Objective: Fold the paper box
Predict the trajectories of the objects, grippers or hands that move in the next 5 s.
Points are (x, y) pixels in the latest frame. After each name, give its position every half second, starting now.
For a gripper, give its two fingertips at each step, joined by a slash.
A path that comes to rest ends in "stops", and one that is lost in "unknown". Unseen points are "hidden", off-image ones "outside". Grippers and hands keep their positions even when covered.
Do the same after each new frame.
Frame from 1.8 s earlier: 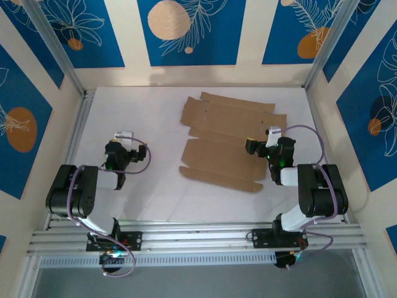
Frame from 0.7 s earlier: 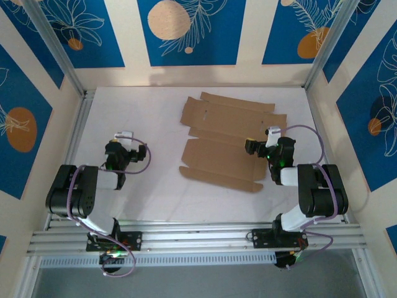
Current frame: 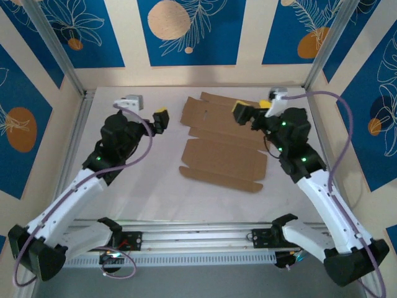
brown cardboard box: (230, 142) (230, 142) (230, 142) (221, 148) (211, 155) (211, 155) (211, 156) (212, 145) (212, 136) (212, 130) (213, 131)
robot's left gripper: (140, 106)/(164, 109) (139, 147)/(162, 146) (133, 147)/(156, 147) (131, 147)/(154, 146) (140, 127)/(161, 124) (156, 124)/(169, 122) (165, 124)/(169, 123) (166, 121)/(166, 121) (162, 108)/(162, 108) stops
robot's right gripper: (237, 103)/(259, 102) (217, 145)/(223, 146) (211, 144)/(215, 144) (198, 157)/(201, 156) (189, 168)/(191, 167) (189, 169)/(191, 168) (191, 170)/(192, 169) (193, 151)/(197, 149) (207, 91)/(216, 100) (208, 82)/(217, 100) (203, 72)/(215, 89)

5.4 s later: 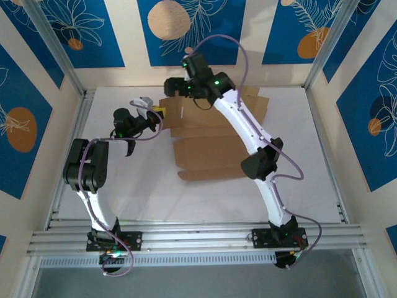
brown cardboard box: (215, 131) (216, 134) (216, 137) (215, 137) (215, 136) (215, 133) (215, 124) (212, 124) (212, 122) (213, 120) (215, 119)
robot's left gripper: (166, 108)/(166, 109) (167, 110)/(167, 110) (167, 112)/(167, 112) (165, 111)/(165, 111) (165, 110)/(165, 110) (164, 109)/(164, 109) (163, 103)/(163, 103) (164, 103)/(164, 103) (164, 103)/(164, 103) (164, 100)/(164, 100) (166, 100)/(166, 100)
robot's right gripper: (170, 88)/(193, 88) (173, 91)/(195, 82) (177, 98)/(196, 88) (188, 100)/(208, 90) (194, 99)/(212, 91) (182, 106)/(202, 95) (192, 120)/(203, 114) (174, 147)/(186, 135) (179, 133)/(187, 126) (191, 131)/(193, 131) (191, 131)/(194, 131)

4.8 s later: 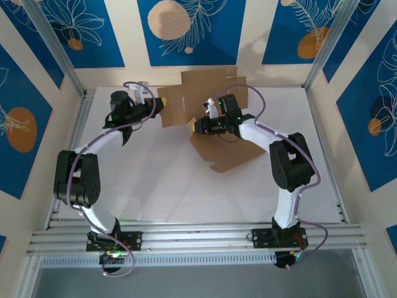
brown cardboard box: (215, 118) (216, 120) (215, 120) (217, 123) (220, 131) (220, 133) (221, 139) (223, 144) (223, 149) (221, 143) (221, 142)
robot's left gripper: (165, 99)/(165, 99) (167, 100)/(167, 100) (168, 101)/(168, 101) (168, 101)/(168, 101) (173, 112)/(173, 112) (174, 114)/(174, 114) (174, 116)/(174, 116) (172, 116)/(175, 119) (161, 107)/(169, 112) (161, 101)/(169, 101) (178, 121)/(187, 116)
robot's right gripper: (193, 129)/(195, 129) (190, 128)/(194, 129) (190, 128)/(194, 129) (193, 120)/(201, 122) (211, 92)/(220, 100) (223, 84)/(230, 102) (224, 99)/(226, 107) (221, 110)/(221, 111) (219, 114)/(220, 115) (219, 106)/(219, 107) (219, 107)/(219, 107)

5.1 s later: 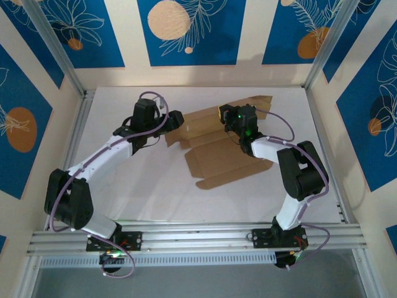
robot's left gripper: (173, 122)/(182, 117) (179, 121)/(187, 115) (189, 120)/(195, 113) (194, 113)/(198, 106) (190, 112)/(195, 105) (168, 109)/(178, 105) (174, 131)/(186, 128) (178, 131)/(190, 129) (177, 132)/(188, 129) (184, 130)/(195, 127) (191, 128)/(200, 125)

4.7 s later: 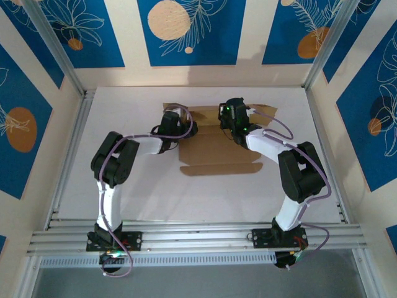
brown cardboard box: (220, 137) (221, 136) (222, 138) (224, 139) (225, 141) (227, 143) (231, 147) (233, 151) (235, 156) stops
robot's left gripper: (187, 129)/(197, 126) (193, 128)/(203, 126) (193, 130)/(203, 129) (187, 125)/(197, 126) (143, 108)/(155, 106) (169, 128)/(177, 127) (185, 133)/(190, 129) (187, 133)/(194, 132) (188, 133)/(196, 135) (191, 133)/(199, 136) (193, 135)/(202, 138)

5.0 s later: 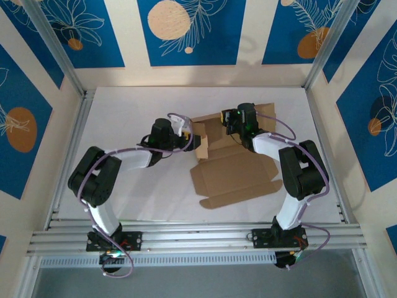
brown cardboard box: (235, 156) (235, 155) (233, 153) (229, 148) (225, 144) (227, 148) (223, 144) (220, 143) (218, 143) (217, 143) (214, 143)
robot's left gripper: (193, 135)/(202, 138) (193, 134)/(202, 138) (190, 136)/(200, 142) (189, 136)/(198, 142) (184, 128)/(193, 135) (182, 131)/(191, 138) (180, 130)/(190, 138) (175, 129)/(187, 137) (172, 133)/(185, 140) (175, 130)/(189, 138) (174, 128)/(183, 131)
robot's right gripper: (222, 113)/(222, 114) (223, 113)/(222, 113) (219, 114)/(219, 115) (221, 115)/(221, 115) (216, 106)/(216, 106) (210, 111)/(210, 112) (211, 109)/(211, 110) (210, 108)/(210, 110) (209, 114)/(209, 116) (207, 113)/(208, 116) (206, 114)/(206, 118)

